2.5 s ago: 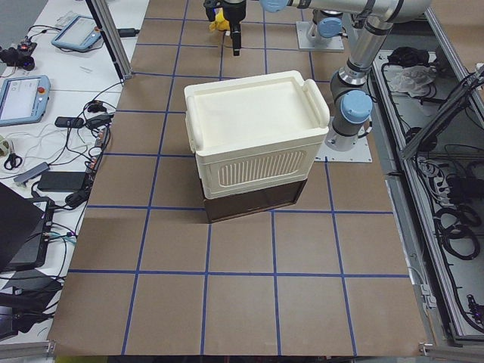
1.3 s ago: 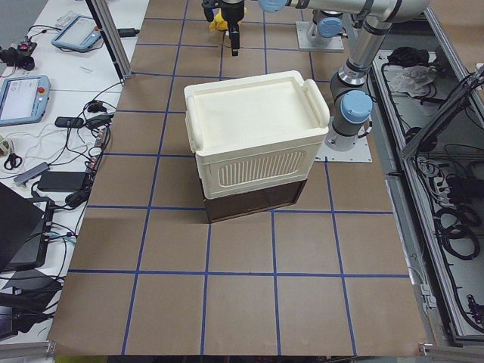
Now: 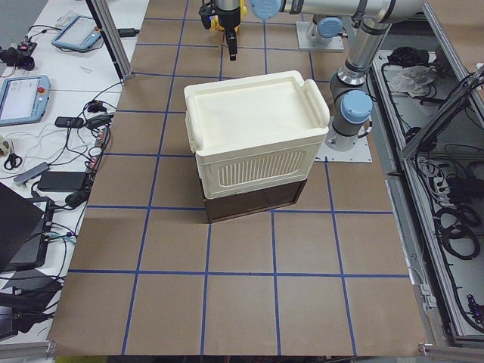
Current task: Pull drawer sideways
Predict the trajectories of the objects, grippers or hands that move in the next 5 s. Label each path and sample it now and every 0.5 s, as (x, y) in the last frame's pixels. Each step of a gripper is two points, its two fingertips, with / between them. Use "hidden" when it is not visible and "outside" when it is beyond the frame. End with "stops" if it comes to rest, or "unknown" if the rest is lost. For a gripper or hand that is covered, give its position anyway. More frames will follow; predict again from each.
black robot gripper: (233, 61)/(231, 52) (229, 80)/(228, 71) (226, 100)/(225, 91) (225, 114)/(224, 105) (226, 120)/(225, 111) (226, 124)/(226, 115) (227, 129)/(226, 120) (227, 131)/(227, 124) stops

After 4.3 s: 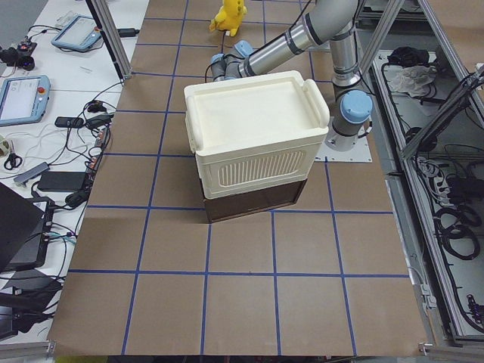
black robot gripper: (228, 130)/(228, 127) (228, 129)/(228, 126) (228, 127)/(228, 124) (228, 125)/(228, 122) (228, 122)/(228, 119) (228, 119)/(228, 116) (228, 118)/(228, 114) (228, 116)/(228, 112) (228, 116)/(228, 110) (228, 116)/(228, 108) (228, 110)/(228, 101)

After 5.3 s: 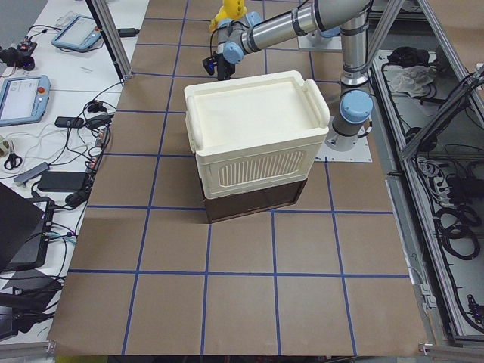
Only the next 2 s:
black robot gripper: (228, 105)/(228, 96) (230, 87)/(230, 78) (232, 69)/(231, 61) (234, 65)/(233, 57) (235, 60)/(235, 52)

